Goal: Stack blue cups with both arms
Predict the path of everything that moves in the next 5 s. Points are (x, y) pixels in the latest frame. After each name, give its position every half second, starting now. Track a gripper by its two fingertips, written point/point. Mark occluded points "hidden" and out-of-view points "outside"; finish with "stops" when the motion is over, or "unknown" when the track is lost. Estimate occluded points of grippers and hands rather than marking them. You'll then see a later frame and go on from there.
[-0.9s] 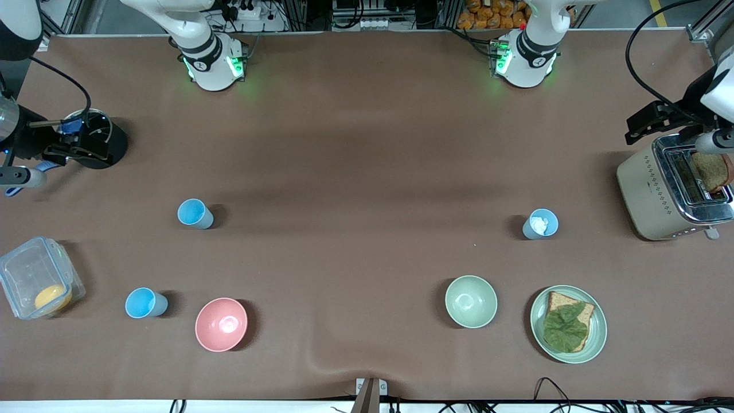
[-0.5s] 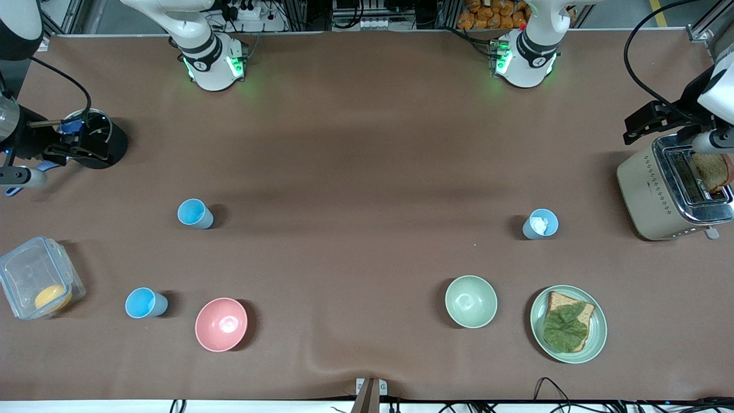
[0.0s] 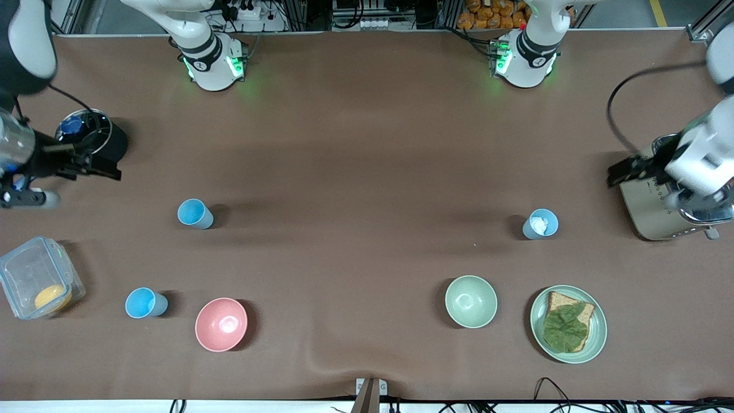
empty blue cup: (195, 213) (195, 213) (195, 213) (195, 213) (196, 214) (199, 213) (220, 206) (271, 190) (325, 174) (354, 178) (362, 185)
blue cup with white contents: (540, 224) (540, 224) (540, 224) (536, 224) (504, 221) (429, 209) (368, 199) stops
robot's left gripper: (612, 182)/(656, 180) (560, 212)/(596, 211) (542, 221)/(572, 220) (546, 224)/(556, 224) (528, 226)/(529, 226) (431, 205)/(432, 205) (376, 196)/(376, 196) (371, 205)/(382, 203) (398, 204)/(433, 194) (499, 209)/(538, 194) (565, 190)/(609, 178)
robot's right gripper: (78, 176)/(119, 176) (119, 211)/(153, 212) (152, 216)/(182, 217) (164, 214)/(193, 214) (175, 214)/(190, 214) (185, 214)/(186, 214) (206, 207)/(207, 207) (260, 189)/(261, 189) (314, 169)/(316, 169) (347, 176)/(348, 176) (351, 183)/(352, 183)

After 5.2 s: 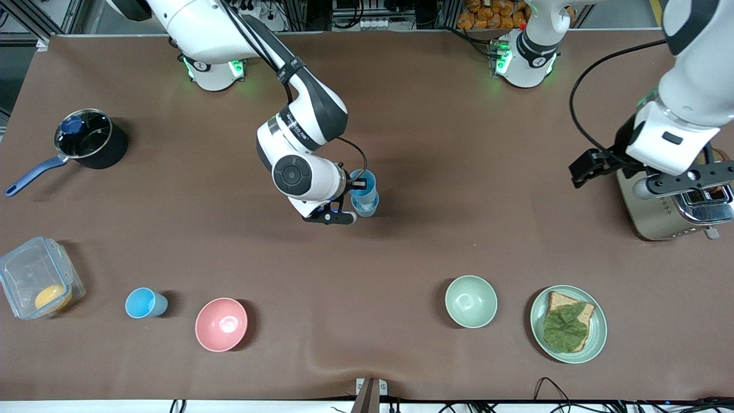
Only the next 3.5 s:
robot's left gripper: (578, 184)/(624, 175) (607, 178)/(656, 173) (612, 175)/(662, 169) (615, 163)/(664, 157) (617, 159)/(667, 153) (623, 157)/(674, 150) (630, 156)/(680, 149) (630, 154)/(680, 147)
robot's right gripper: (351, 184)/(352, 184) (344, 187)/(355, 187) (295, 202)/(328, 200) (161, 206)/(197, 203) (44, 168)/(89, 167) (27, 151)/(73, 152) (41, 150)/(84, 151) (44, 148)/(87, 149)

